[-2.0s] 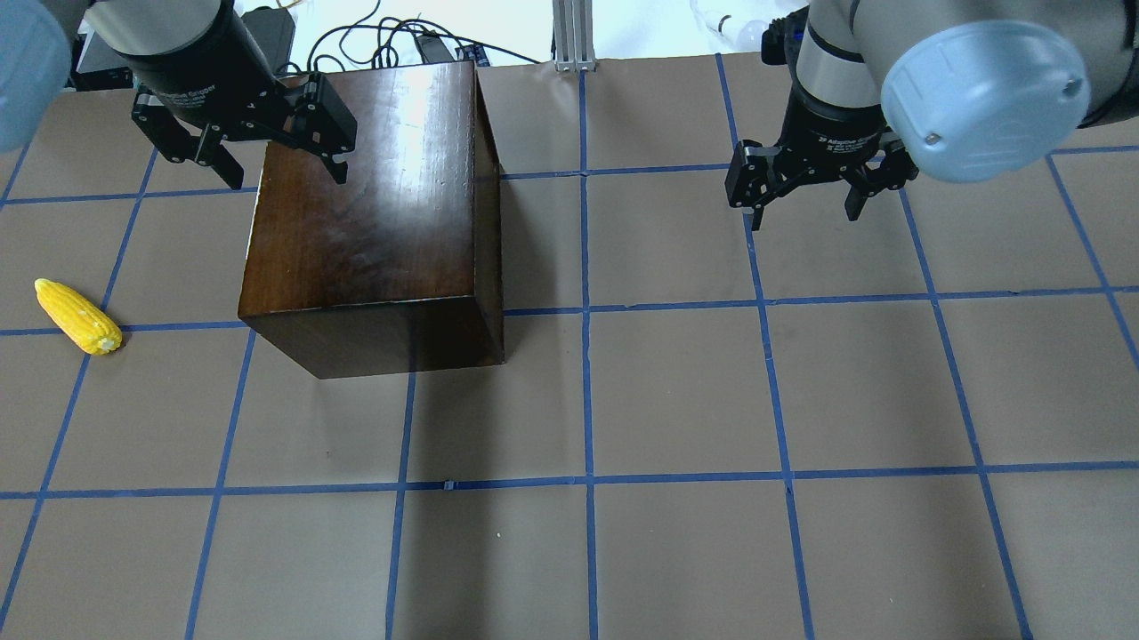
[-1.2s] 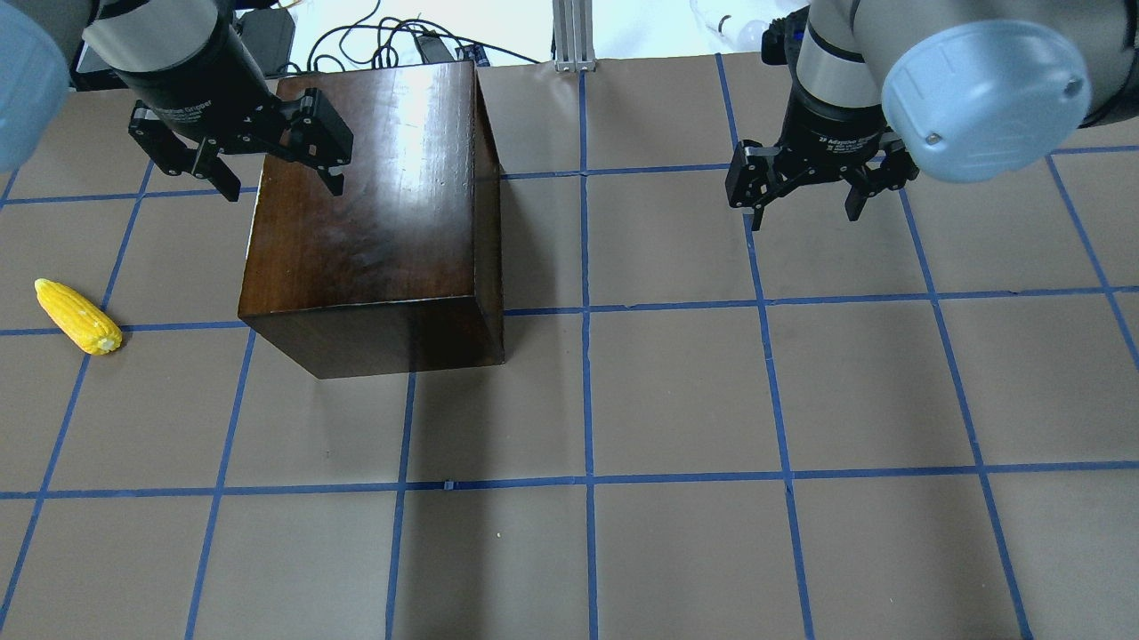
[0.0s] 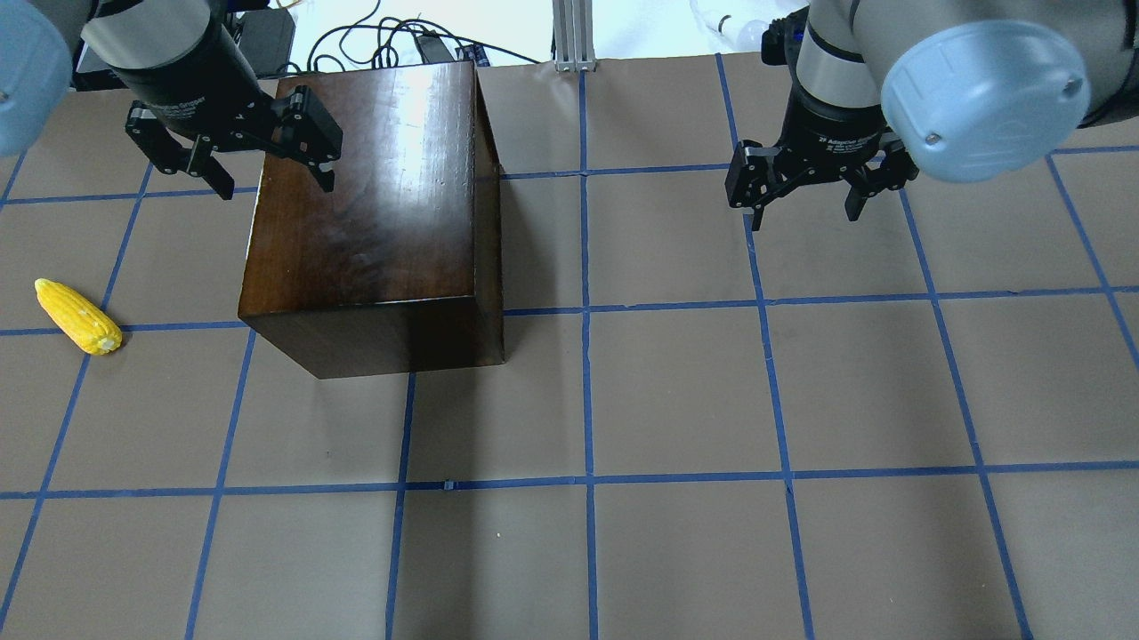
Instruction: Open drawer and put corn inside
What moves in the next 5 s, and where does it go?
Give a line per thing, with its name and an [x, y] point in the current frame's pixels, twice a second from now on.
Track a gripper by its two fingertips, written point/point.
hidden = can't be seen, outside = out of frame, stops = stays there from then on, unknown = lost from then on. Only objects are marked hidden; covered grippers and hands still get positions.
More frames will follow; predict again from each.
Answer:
robot's left gripper: [236, 192]/[327, 184] [174, 184]/[259, 172] [144, 195]/[214, 173] [151, 211]/[212, 193] [184, 216]/[237, 197] [201, 220]/[251, 200] [215, 222]/[263, 202] [221, 229]/[268, 208] [228, 232]/[274, 212] stops

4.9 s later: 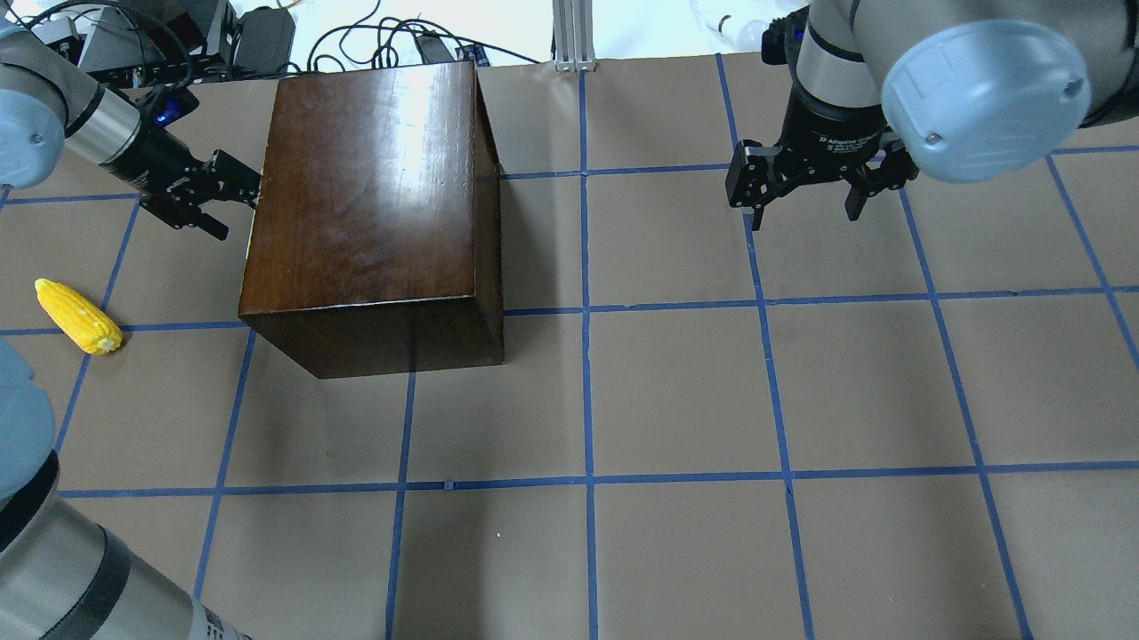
light wooden drawer with dark front: hidden hidden hidden [354, 217] [344, 217] [326, 219] [313, 220] [301, 221] [292, 222] [282, 224] [278, 224]
robot's left gripper: [231, 234]/[276, 215] [230, 235]/[275, 216] [228, 234]/[273, 215] [223, 235]/[268, 216] [212, 235]/[259, 218] [192, 237]/[240, 219] [176, 238]/[224, 221] [157, 242]/[207, 225] [146, 244]/[197, 226] [135, 246]/[187, 227] [133, 247]/[184, 228]

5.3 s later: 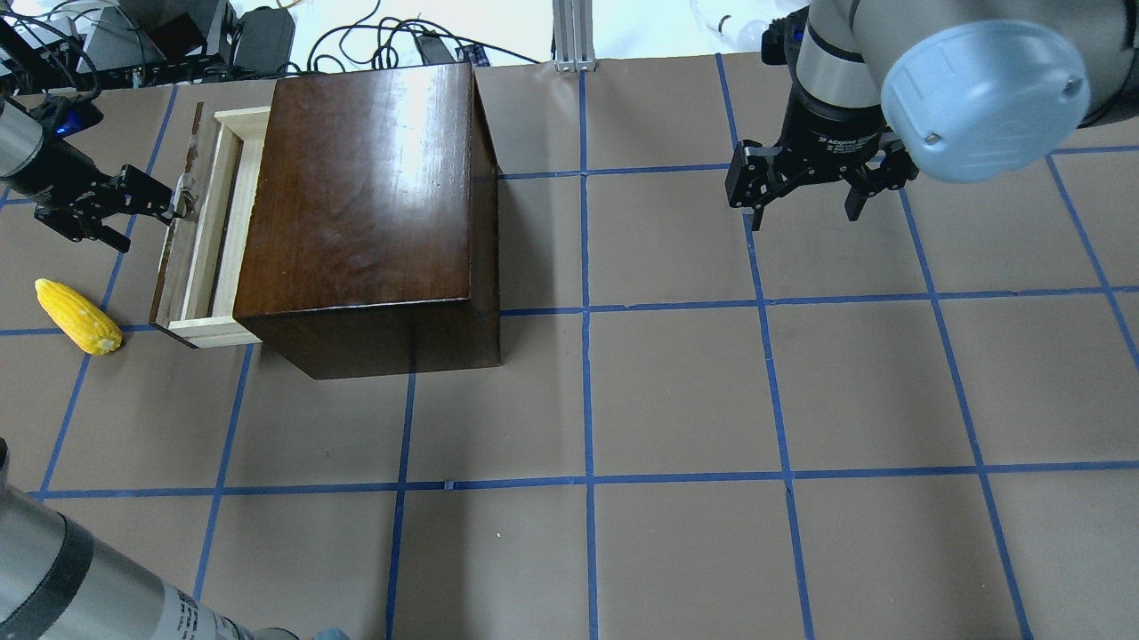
robot's left gripper: [133, 247]/[184, 228] [124, 249]/[176, 229] [121, 248]/[172, 229] [104, 239]/[157, 220] [55, 231]/[114, 213] [21, 261]/[84, 247] [36, 292]/[96, 279] [44, 309]/[102, 296] [46, 319]/[104, 302] [52, 323]/[107, 306] [73, 323]/[101, 314]

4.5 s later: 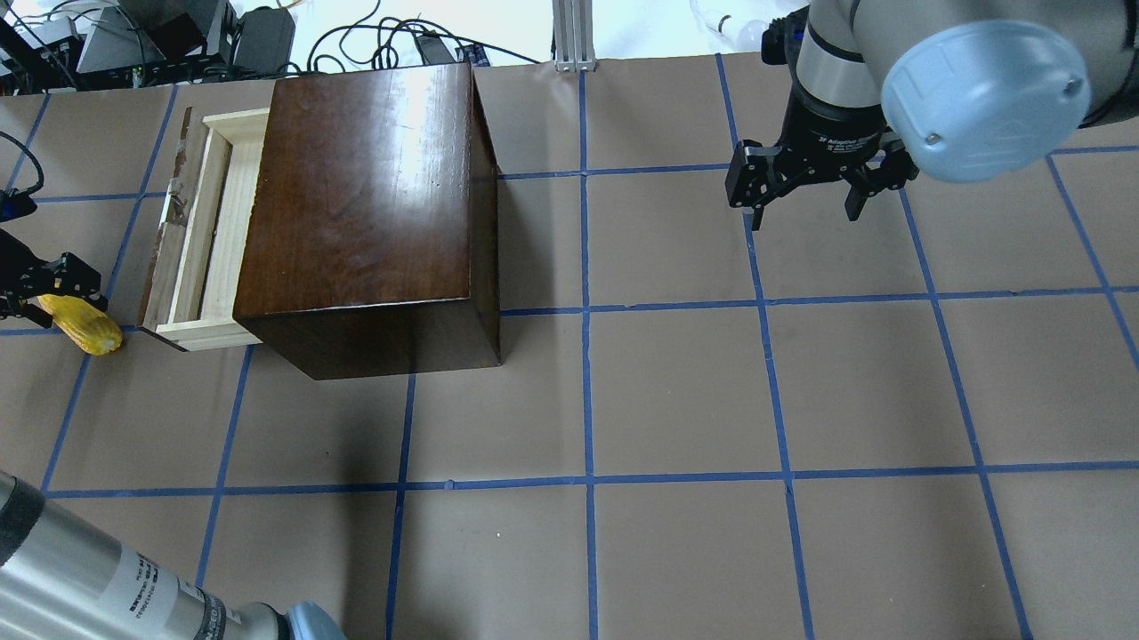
yellow corn cob: [82, 322] [88, 327] [83, 321] [77, 315] [46, 286] [31, 226] [90, 194] [150, 184] [181, 201] [201, 214] [216, 222]
robot's left gripper: [52, 323]/[107, 306] [73, 323]/[101, 314] [79, 320]/[94, 315] [63, 310]/[79, 306] [35, 281]/[49, 278] [15, 225]/[30, 223] [81, 183]/[96, 183] [159, 188]/[173, 189] [185, 209]/[197, 212] [187, 214]/[204, 218] [153, 194]/[207, 207]

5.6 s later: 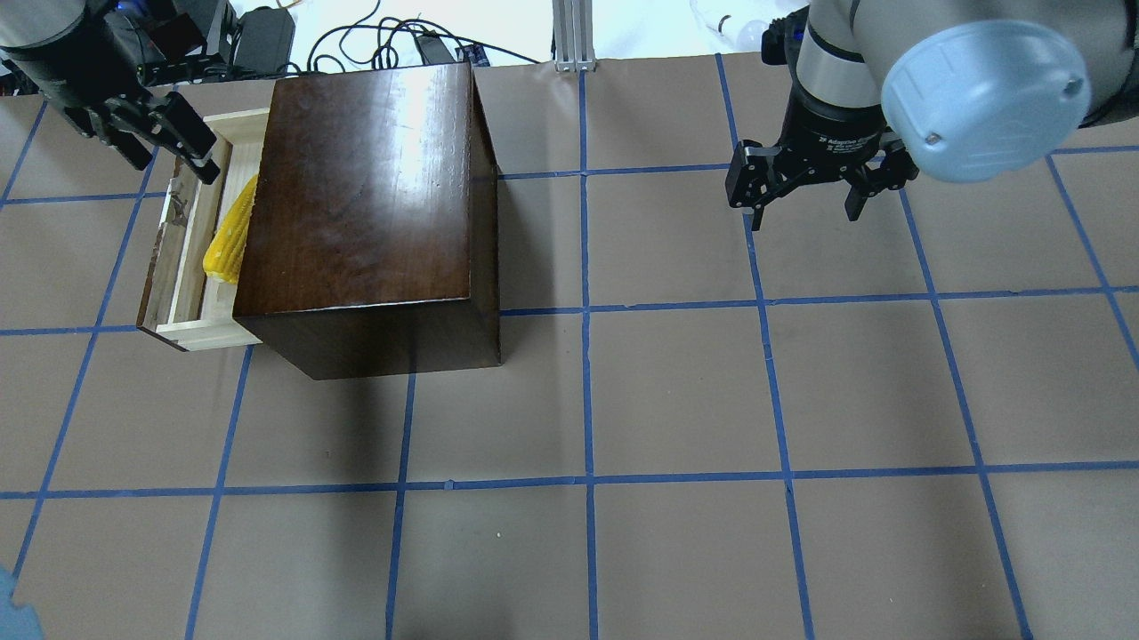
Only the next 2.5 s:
robot's left gripper: [153, 166]/[216, 178] [236, 160]/[316, 159] [266, 187]/[360, 173] [260, 208]/[356, 197] [233, 190]/[329, 189] [228, 187]/[324, 186]

